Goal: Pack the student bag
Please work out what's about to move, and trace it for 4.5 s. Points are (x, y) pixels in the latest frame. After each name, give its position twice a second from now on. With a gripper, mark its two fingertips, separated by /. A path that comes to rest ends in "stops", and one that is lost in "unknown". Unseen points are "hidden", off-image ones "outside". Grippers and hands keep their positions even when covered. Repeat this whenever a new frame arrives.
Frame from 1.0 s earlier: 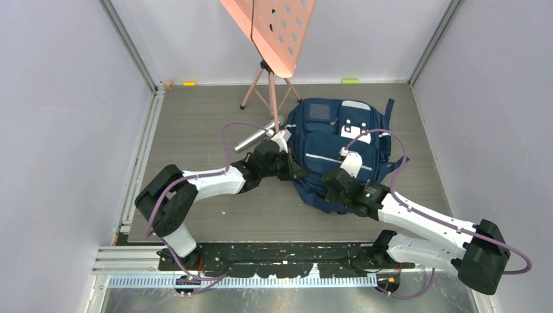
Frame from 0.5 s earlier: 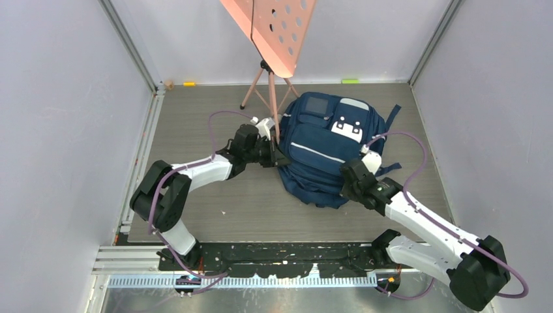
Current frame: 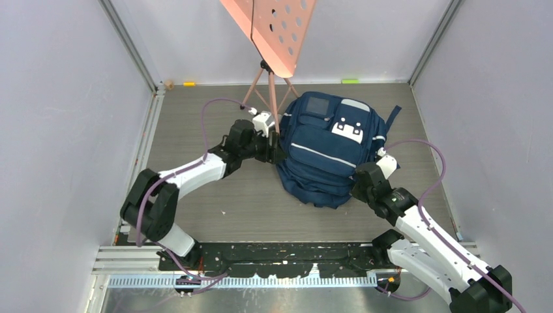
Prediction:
robot's left gripper: (275, 151)/(287, 155) (316, 170)/(323, 188) (332, 178)/(337, 196) (340, 181)/(341, 182) (329, 181)/(329, 181) (321, 186)/(321, 187) (319, 188)/(319, 188) (301, 176)/(317, 198) (203, 138)/(229, 135) (163, 154)/(192, 148)
robot's right gripper: (355, 187)/(355, 187) (355, 186)/(355, 186) (355, 186)/(356, 186) (355, 185)/(355, 186) (355, 180)/(355, 180) (360, 171)/(361, 171) (360, 168)/(360, 168) (362, 141)/(382, 147) (373, 127)/(397, 135) (387, 132)/(413, 140)

